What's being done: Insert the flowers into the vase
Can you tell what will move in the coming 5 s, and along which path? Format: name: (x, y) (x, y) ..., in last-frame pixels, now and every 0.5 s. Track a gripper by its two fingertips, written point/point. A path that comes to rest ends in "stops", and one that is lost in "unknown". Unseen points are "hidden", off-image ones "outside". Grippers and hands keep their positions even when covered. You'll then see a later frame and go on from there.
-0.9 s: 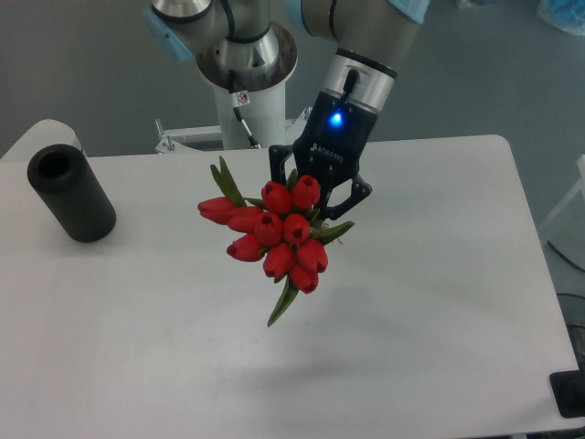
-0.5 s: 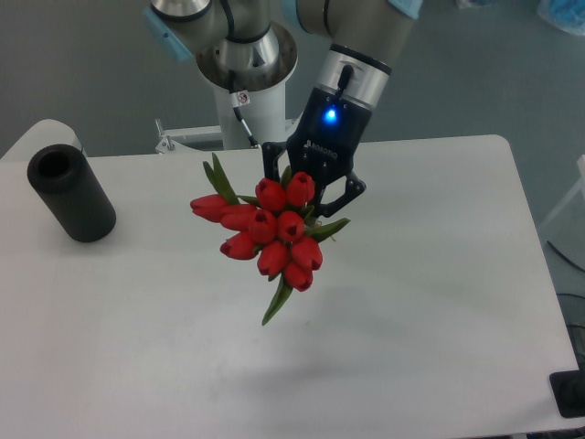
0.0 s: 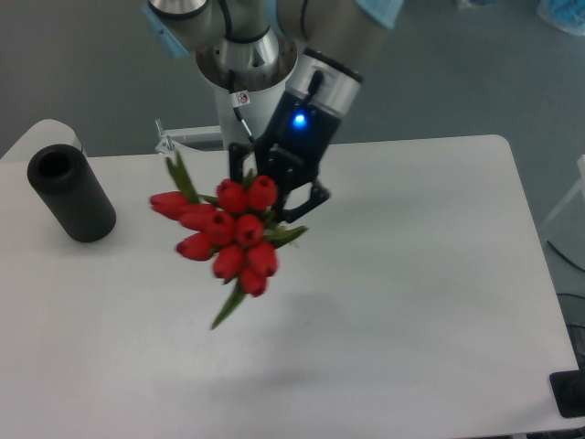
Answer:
red tulip bouquet: (228, 233) (112, 207) (53, 138) (26, 110) (24, 113) (22, 116) (24, 128) (27, 143) (24, 144) (22, 145) (13, 148)
gripper: (258, 241)/(237, 229) (145, 226)/(126, 209) (43, 170)/(28, 149) (16, 110)/(2, 89) outside outside outside outside outside outside outside

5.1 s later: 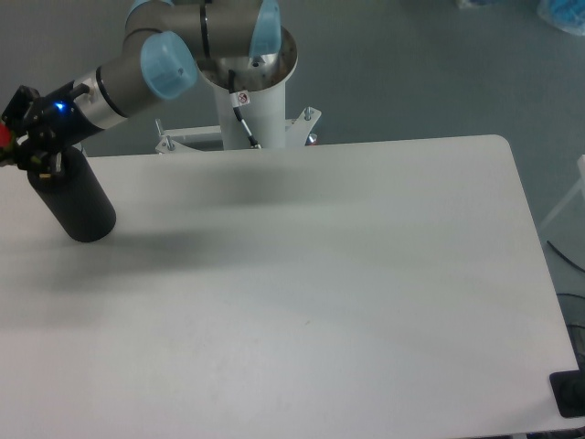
red tulip bouquet: (11, 148) (11, 150) (11, 151) (13, 154) (17, 151) (22, 148) stops
gripper: outside outside (2, 167)/outside (11, 174)/outside (22, 182)/(4, 133) (43, 182)/(22, 132) (60, 182)/(37, 136) (66, 178)/(42, 132) (91, 179)/(66, 139) (202, 203)/(166, 174) (360, 193)/(311, 171)

